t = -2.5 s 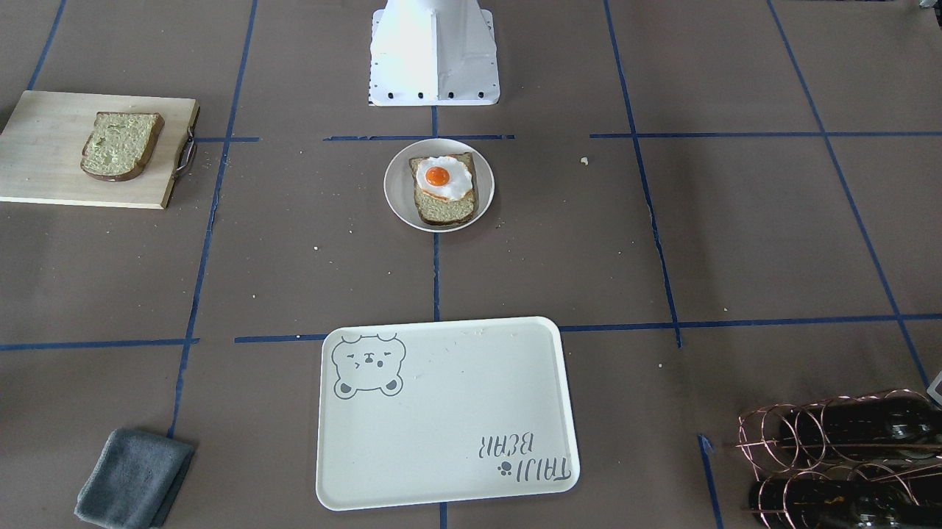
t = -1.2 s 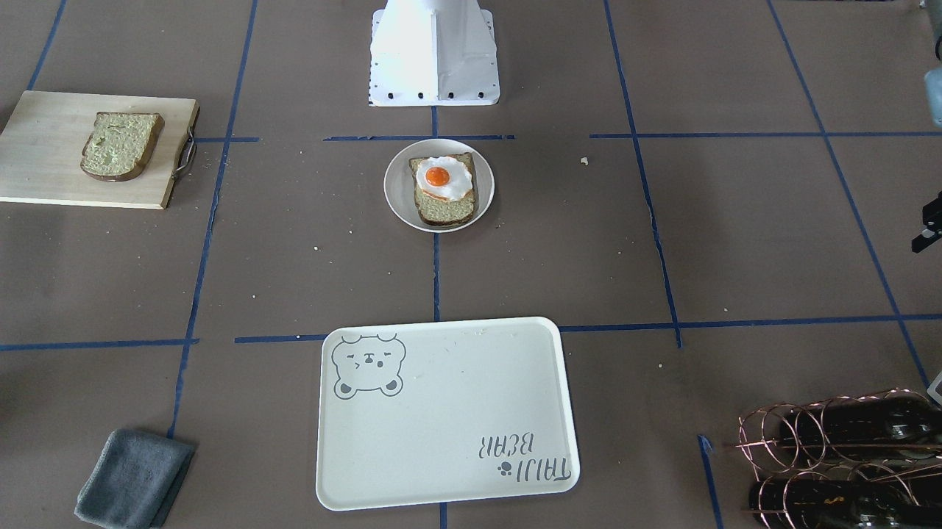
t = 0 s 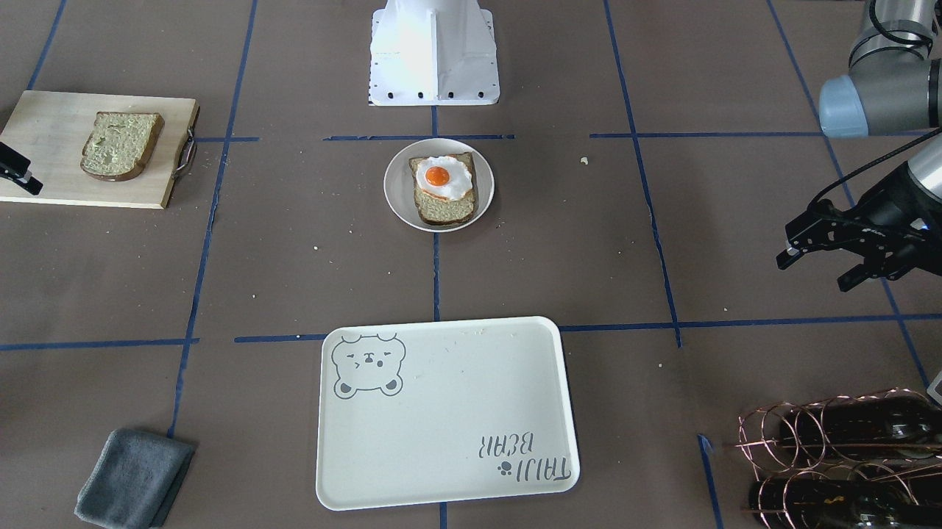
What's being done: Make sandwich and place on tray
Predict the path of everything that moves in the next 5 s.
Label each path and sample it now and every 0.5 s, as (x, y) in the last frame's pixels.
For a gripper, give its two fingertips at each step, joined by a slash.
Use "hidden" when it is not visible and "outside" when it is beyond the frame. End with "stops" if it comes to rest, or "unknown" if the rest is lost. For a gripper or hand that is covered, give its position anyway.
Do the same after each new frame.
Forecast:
plain bread slice: (122, 145) (122, 145) (122, 145) (122, 145) (121, 145) (120, 145) (118, 145) (129, 143) (159, 145) (216, 158) (331, 165)
robot's right gripper: (40, 191)/outside (98, 151)/(53, 151) (115, 142)/(68, 141) (112, 139)/(67, 138) (102, 140)/(69, 139) (106, 143)/(76, 142) (99, 145)/(92, 145) (106, 141)/(99, 141) (122, 138)/(118, 138) (175, 150)/(171, 152) (304, 167)/(300, 169)

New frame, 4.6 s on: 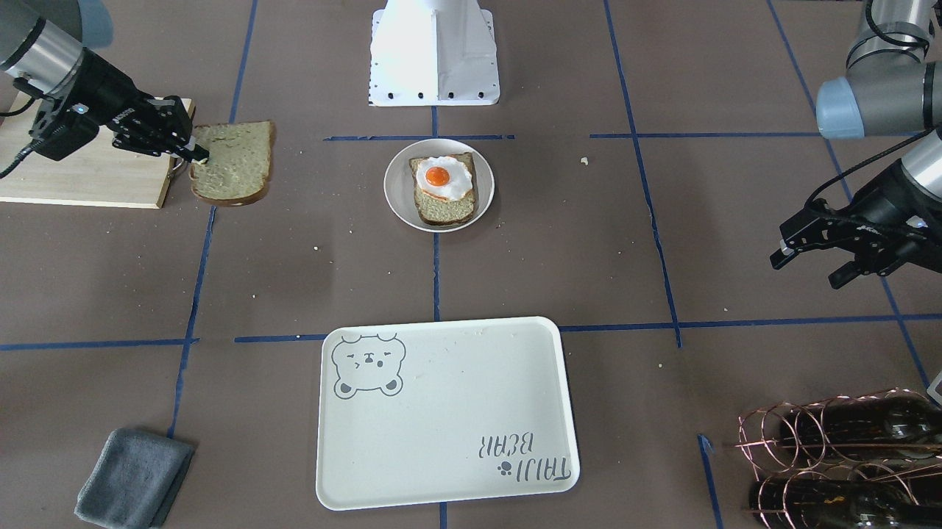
plain bread slice: (233, 162) (371, 166) (414, 168) (440, 171) (443, 178) stops
robot's left gripper: (830, 283)/(775, 265) (830, 284)/(775, 265) (830, 284)/(776, 266) (830, 284)/(775, 265) (830, 283)/(775, 265) (783, 275)/(730, 258) (667, 240)/(618, 227) (584, 215)/(538, 210) (538, 195)/(499, 194) (512, 183)/(484, 183) (499, 185)/(484, 185)
robot's right gripper: (206, 160)/(203, 162) (344, 166)/(340, 168) (411, 165)/(408, 166) (417, 166)/(414, 168) (431, 166)/(407, 174) (410, 179)/(364, 188) (337, 206)/(282, 208) (243, 233)/(180, 236) (165, 250)/(97, 258) (140, 254)/(71, 262) (128, 255)/(59, 263)

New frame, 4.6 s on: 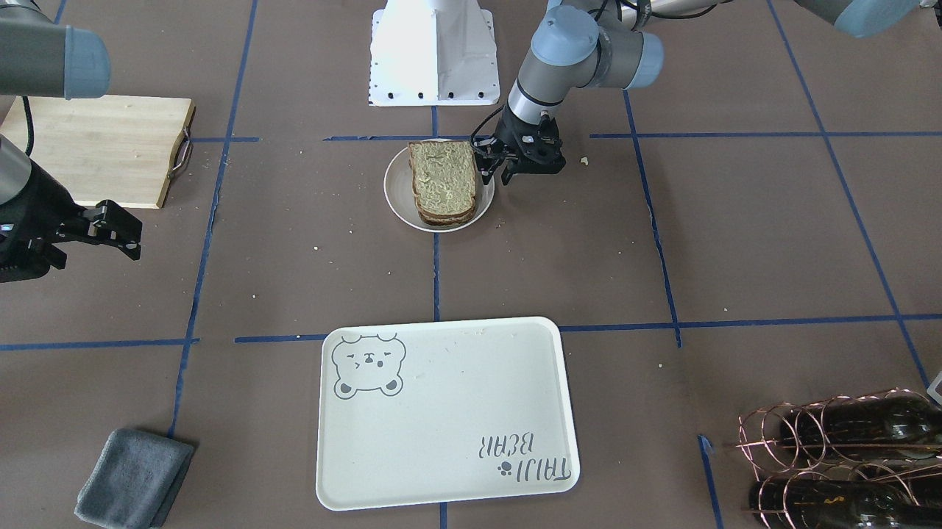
plain bread slice: (443, 179) (443, 179) (440, 182) (436, 185) (437, 223) (442, 303) (447, 384) (450, 411) (452, 418) stops
round white plate: (439, 185) (439, 185) (435, 187) (432, 190) (432, 227) (437, 306) (442, 386) (445, 411) stops
bread slice with fried egg: (443, 188) (443, 188) (440, 190) (437, 193) (438, 229) (442, 307) (446, 385) (448, 410) stops
robot's left gripper: (505, 183)/(485, 182) (497, 186)/(484, 186) (490, 185)/(484, 185) (482, 175)/(480, 175) (490, 208)/(488, 208) (485, 292)/(483, 293) (487, 352)/(486, 353) (500, 358)/(491, 365) (553, 326)/(510, 338) (624, 335)/(573, 332) (760, 327)/(697, 320)
robot's right gripper: (137, 254)/(67, 263) (125, 256)/(56, 263) (120, 254)/(50, 260) (98, 248)/(30, 255) (8, 247)/outside outside outside outside stops

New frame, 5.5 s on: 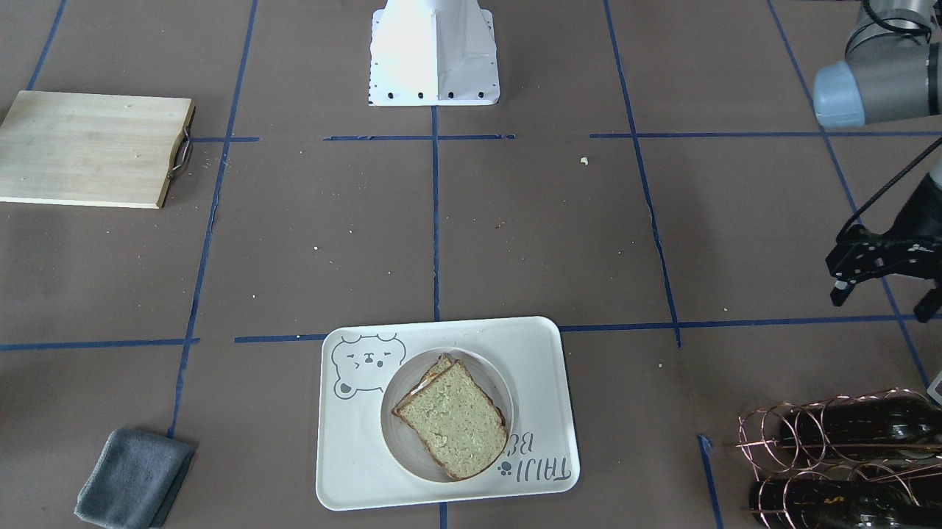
robot's left gripper: (911, 317)/(834, 303) outside/(898, 283) outside outside outside outside outside outside outside outside outside

